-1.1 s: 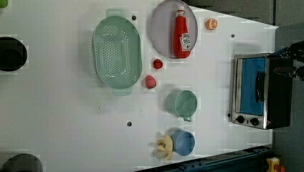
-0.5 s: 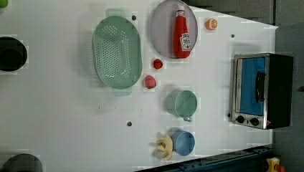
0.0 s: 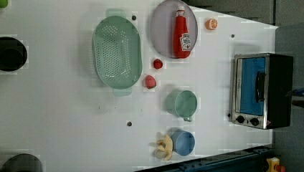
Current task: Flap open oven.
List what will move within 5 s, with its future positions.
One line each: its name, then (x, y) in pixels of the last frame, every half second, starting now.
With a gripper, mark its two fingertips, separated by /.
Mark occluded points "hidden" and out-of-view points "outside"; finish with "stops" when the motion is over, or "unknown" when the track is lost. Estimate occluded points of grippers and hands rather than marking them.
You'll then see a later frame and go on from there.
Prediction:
blue oven door with black handle: (252, 86) (252, 86) (252, 86) (252, 86) (252, 86) (252, 86) (251, 86) (250, 86) (245, 86) (236, 86) (229, 85)
robot gripper: (286, 94)/(292, 102) (280, 93)/(284, 99) (274, 92)/(276, 95) (277, 90)/(278, 93) (276, 91)/(277, 93) (262, 91)/(263, 93) (259, 89)/(260, 91) (257, 87)/(258, 90) (243, 85)/(244, 87) (225, 84)/(226, 86) (214, 84)/(215, 87)

